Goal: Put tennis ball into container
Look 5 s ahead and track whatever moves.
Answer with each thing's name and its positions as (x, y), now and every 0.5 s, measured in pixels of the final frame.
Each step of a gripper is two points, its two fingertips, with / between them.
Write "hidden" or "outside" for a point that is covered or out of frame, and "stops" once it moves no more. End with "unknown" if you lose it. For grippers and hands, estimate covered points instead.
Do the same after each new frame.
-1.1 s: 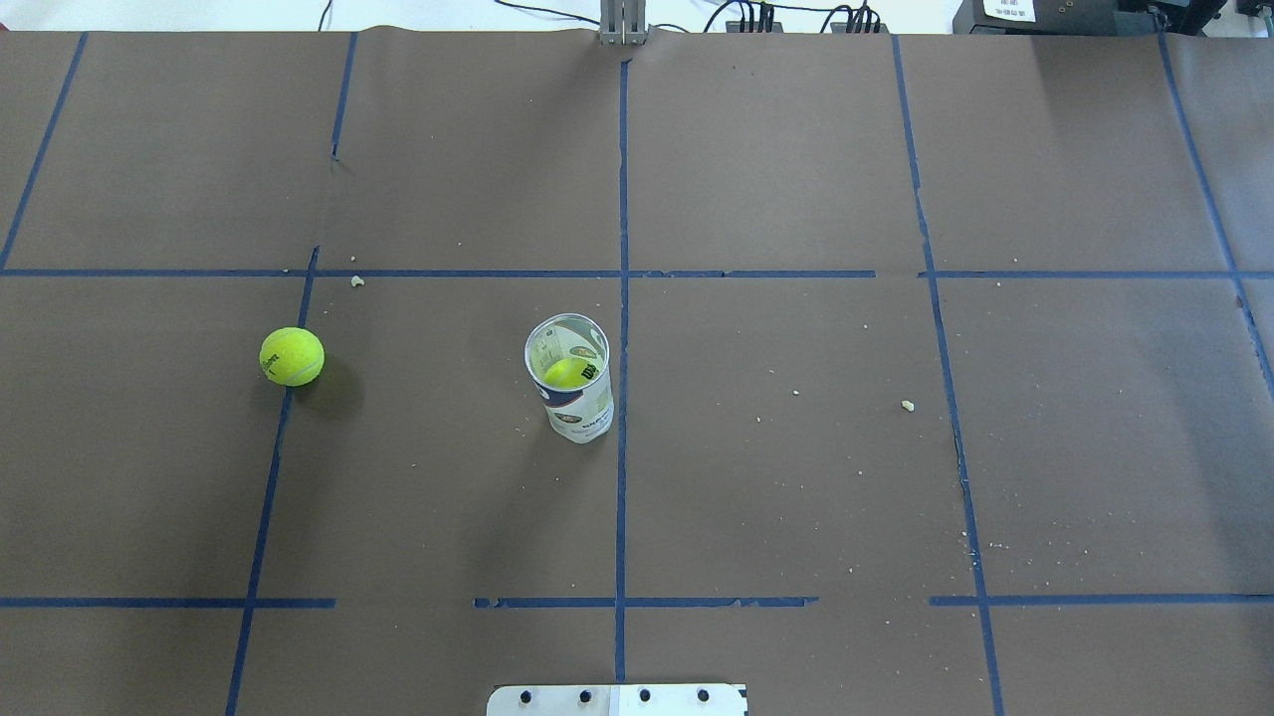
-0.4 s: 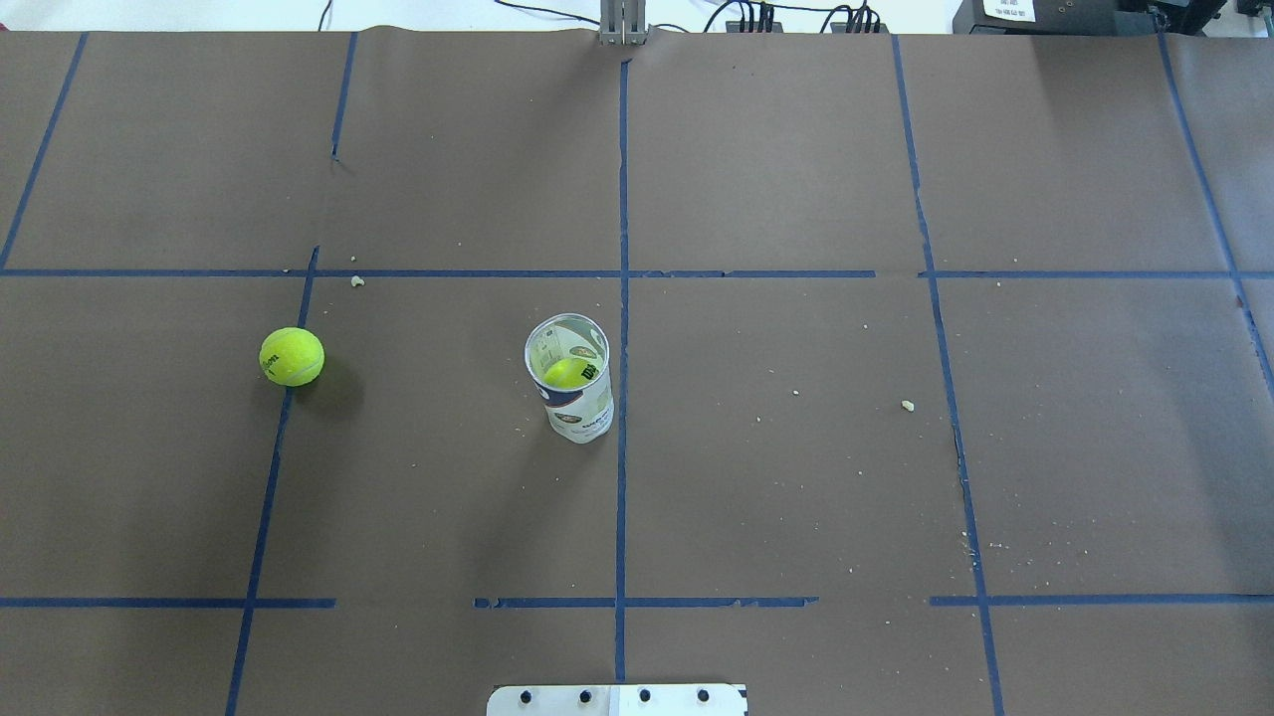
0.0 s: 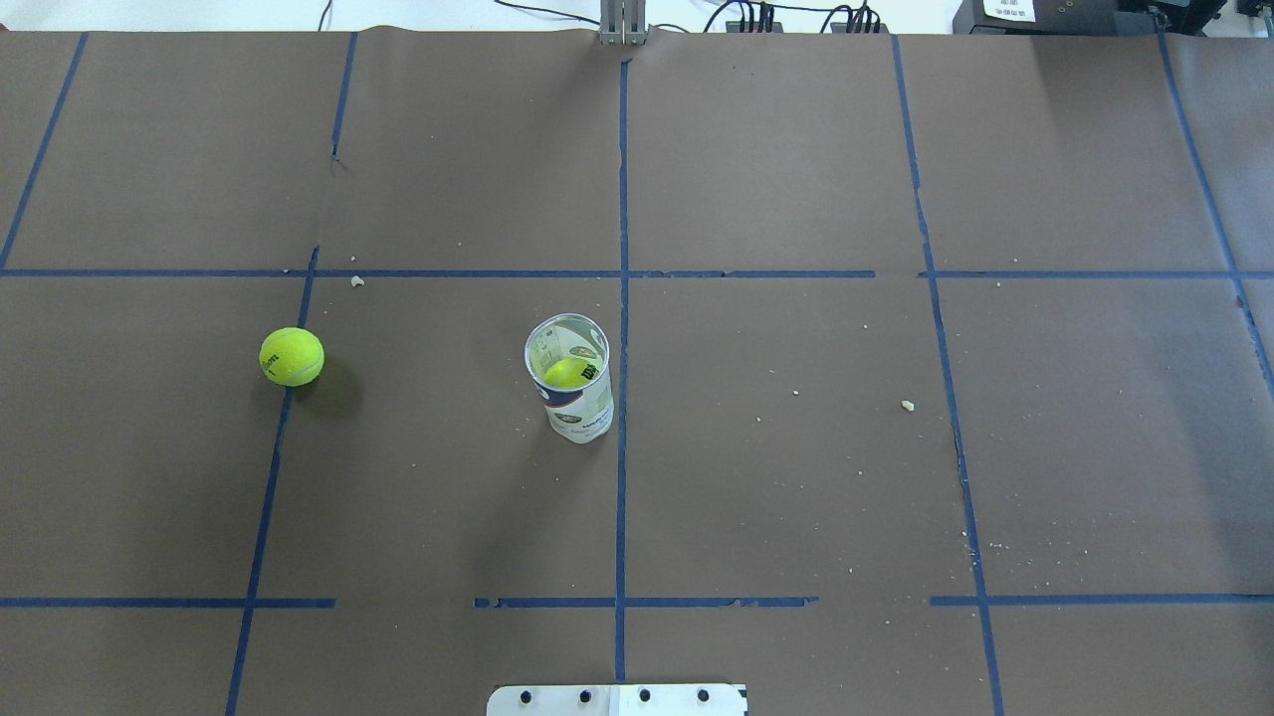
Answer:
yellow-green tennis ball: (291, 356) (291, 356) (291, 356) (291, 356) (291, 356) (291, 356) (293, 355) (295, 353) (297, 350) (303, 323) (340, 295)
robot's left gripper: outside outside outside/(29, 195) (123, 281)/(201, 278) (233, 347)/(307, 337) (253, 357)/(326, 348) (264, 361)/(336, 352) (261, 366)/(333, 358) (281, 360)/(331, 355) (282, 339)/(336, 332) (329, 313)/(395, 298)

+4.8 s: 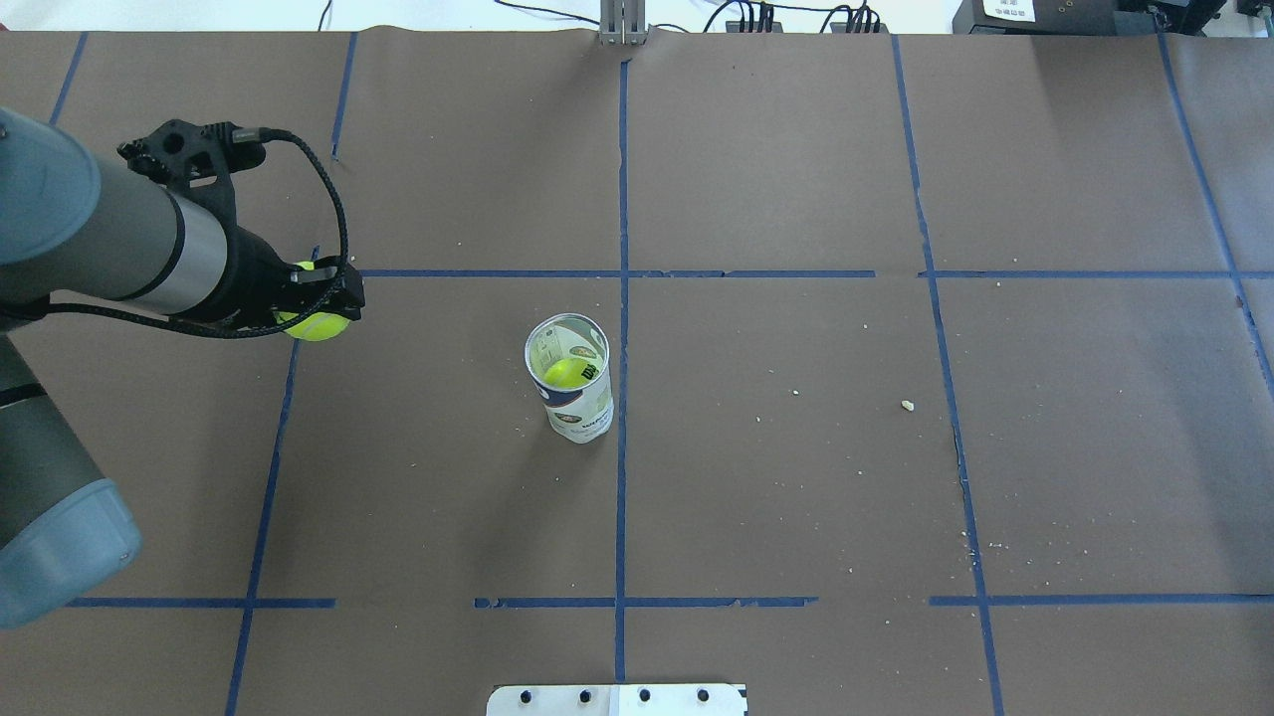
yellow-green tennis ball: (315, 300) (366, 289) (494, 312) (558, 338) (568, 358) stops
robot's left gripper: (296, 320)/(357, 310) (396, 308)/(463, 286) (507, 339)/(569, 312) (525, 346)/(589, 318) (512, 349)/(604, 309) (478, 342)/(576, 312) (326, 239)/(427, 239) (110, 146)/(204, 172) outside outside outside

